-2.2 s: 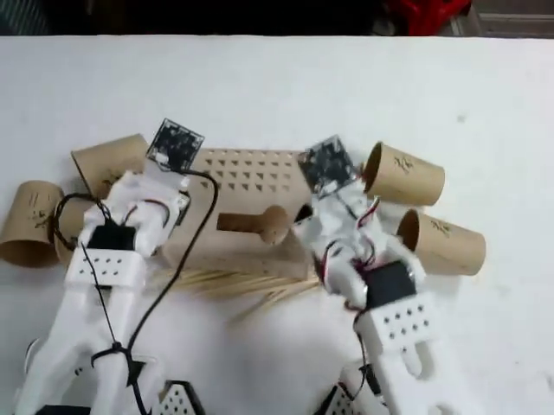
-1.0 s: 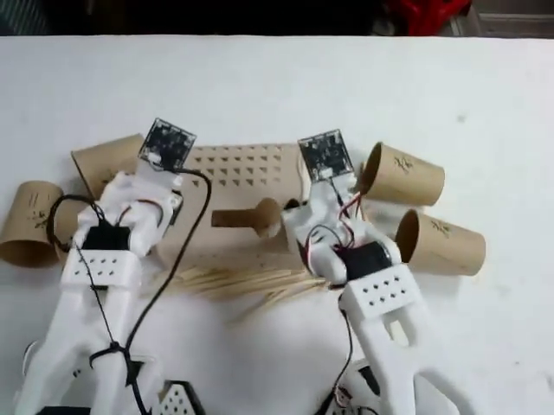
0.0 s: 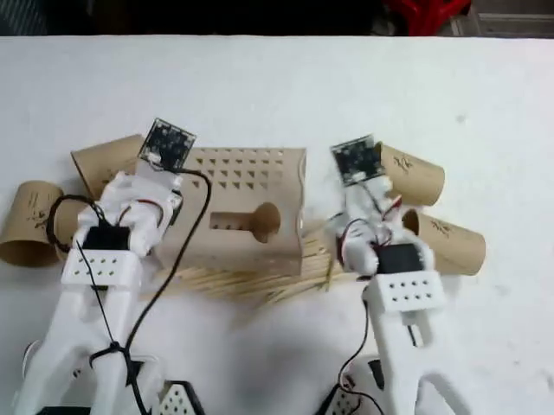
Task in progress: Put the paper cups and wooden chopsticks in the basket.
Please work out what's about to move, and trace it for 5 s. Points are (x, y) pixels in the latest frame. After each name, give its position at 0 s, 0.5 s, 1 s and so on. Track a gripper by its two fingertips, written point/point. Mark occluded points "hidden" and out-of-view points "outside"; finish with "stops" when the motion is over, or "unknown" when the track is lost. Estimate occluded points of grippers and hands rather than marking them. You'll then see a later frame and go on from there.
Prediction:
beige plastic basket: (231, 210) (222, 210) (245, 162) (289, 163) (320, 164) (318, 158) (299, 146) (306, 137) (351, 128) stops
brown paper cup: (402, 176) (402, 176) (402, 176) (423, 144) (441, 122) (446, 117) (440, 121) (439, 123) (446, 123) stops
brown paper cup: (94, 233) (93, 233) (85, 249) (89, 292) (90, 317) stops
left gripper: (163, 214)/(171, 219) (156, 213)/(164, 217) (194, 214)/(203, 220) (196, 198)/(205, 203) (218, 177)/(226, 182) (241, 163)/(250, 168) (224, 171)/(233, 177) (223, 188)/(232, 194) (223, 180)/(232, 185) (281, 138)/(290, 144) (284, 134)/(293, 139)
right gripper: (337, 224)/(355, 218) (287, 227)/(306, 218) (250, 173)/(272, 168) (299, 177)/(319, 170) (359, 182)/(376, 176) (411, 188)/(425, 186) (427, 194)/(441, 193) (434, 196)/(447, 196) (435, 197)/(448, 196) (420, 227)/(433, 227) (414, 245)/(427, 243)

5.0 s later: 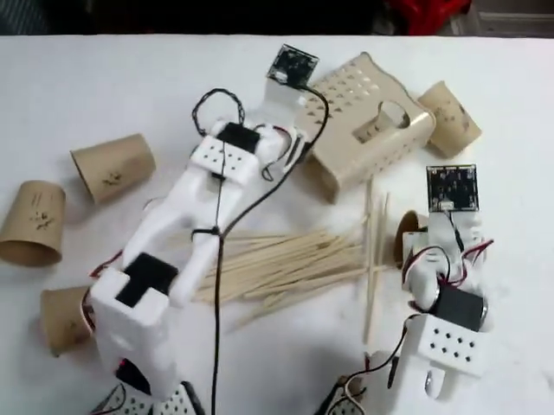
beige plastic basket: (351, 126) (351, 126) (351, 126) (349, 124) (346, 120) (344, 119) (292, 125) (272, 128) stops
brown paper cup: (439, 245) (439, 246) (441, 252) (442, 256) (442, 256) (441, 256) (441, 256) (441, 256) (441, 256) (441, 256) (444, 261)
left gripper: (284, 134)/(293, 139) (285, 136)/(294, 141) (202, 139)/(210, 142) (136, 168)/(145, 170) (121, 213)/(130, 215) (115, 232)/(124, 233) stops
right gripper: (414, 245)/(427, 243) (410, 249)/(423, 247) (376, 230)/(389, 227) (336, 205)/(350, 200) (307, 186)/(319, 181) (287, 182)/(299, 176) (268, 204)/(279, 197) (266, 219)/(278, 211) (326, 214)/(340, 207) (390, 229)/(413, 218) (414, 244)/(436, 232)

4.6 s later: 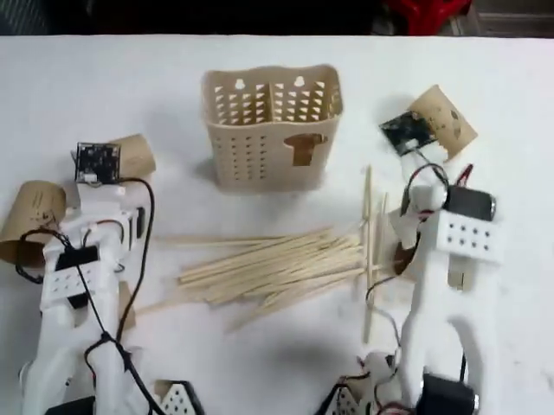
brown paper cup: (441, 256) (445, 263) (441, 260) (428, 182) (345, 54) (312, 71) (305, 99) stops
brown paper cup: (437, 124) (437, 124) (437, 124) (437, 124) hidden (437, 124) (437, 124) (437, 124) (437, 126) (440, 143) (462, 190)
right gripper: (400, 233)/(424, 221) (418, 246)/(439, 235) (454, 238)/(461, 235) (447, 188)/(455, 186) (377, 71)/(385, 69) (337, 72)/(346, 71) (364, 87)/(377, 86) (434, 87)/(451, 89) (432, 107)/(449, 109) (431, 132)/(441, 133) (461, 175)/(470, 177)

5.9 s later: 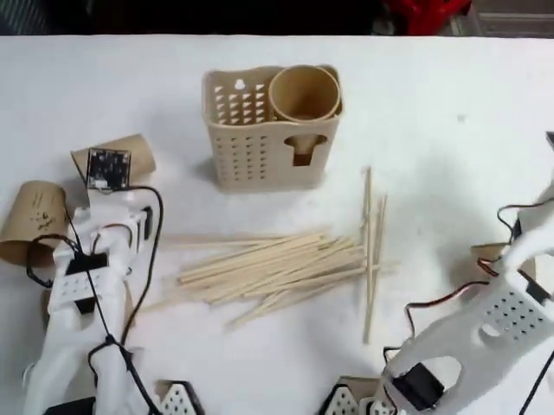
brown paper cup: (502, 273) (513, 273) (512, 183) (477, 204) (441, 225) (465, 243) (450, 260) (433, 207) (383, 160) (325, 120) (308, 95)
right gripper: (514, 254)/(521, 258) (530, 252)/(537, 256) (532, 163)/(539, 167) (494, 192)/(502, 195) (455, 221)/(464, 222) (472, 246)/(487, 246) (465, 261)/(475, 260) (452, 214)/(461, 213) (404, 167)/(413, 165) (347, 123)/(356, 121) (327, 98)/(336, 96)

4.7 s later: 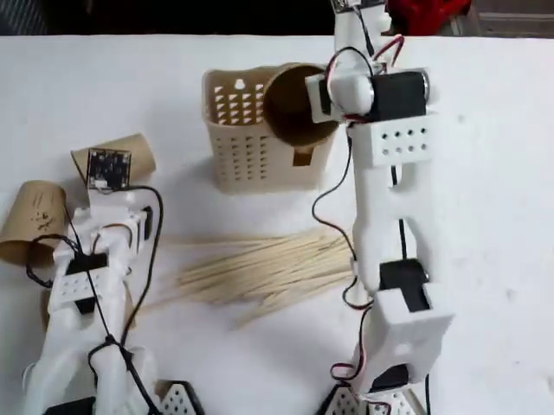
brown paper cup: (301, 104) (313, 89) (306, 71) (304, 93) stops
wooden chopstick: hidden hidden (377, 268) hidden (377, 268) (376, 268) (391, 245) (403, 158) (320, 77) (297, 89) (261, 92)
right gripper: (325, 105)/(333, 104) (329, 93)/(338, 91) (317, 76)/(325, 73) (324, 97)/(340, 93) (388, 180)/(411, 175) (376, 223)/(393, 222) (391, 211)/(398, 211) (396, 142)/(403, 142) (319, 58)/(325, 57) (292, 57)/(299, 55) (249, 58)/(256, 56)

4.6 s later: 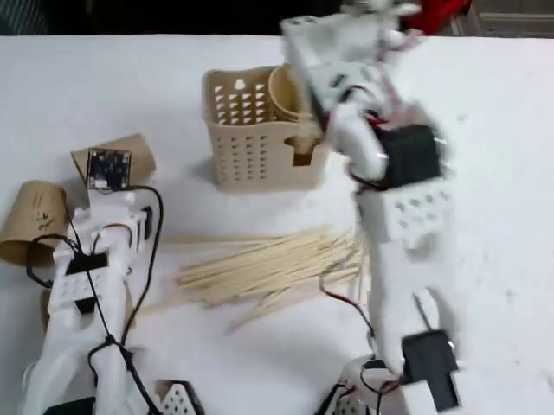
brown paper cup: (32, 225) (32, 225) (32, 225) (32, 225) (32, 225) (33, 225) (40, 225) (43, 225) (44, 225) (38, 221) (126, 169)
wooden chopstick: (299, 92) (251, 92) (226, 96) (222, 102) (223, 102) (223, 102) (223, 102) (223, 102) (223, 102) (223, 102) hidden
left gripper: (125, 234)/(133, 235) (129, 236)/(138, 236) (131, 236)/(139, 237) (121, 226)/(131, 227) (60, 197)/(77, 198) (13, 239)/(34, 243) (25, 250)/(42, 247) (33, 247)/(47, 244) (38, 243)/(48, 242) (38, 237)/(45, 239) (113, 182)/(120, 185)
right gripper: (293, 59)/(300, 57) (238, 58)/(245, 56) (208, 68)/(220, 63) (230, 108)/(249, 98) (293, 183)/(313, 170) (332, 278)/(349, 265) (345, 302)/(359, 290) (351, 303)/(364, 293) (356, 303)/(369, 294) (361, 303)/(373, 296) (361, 303)/(373, 296)

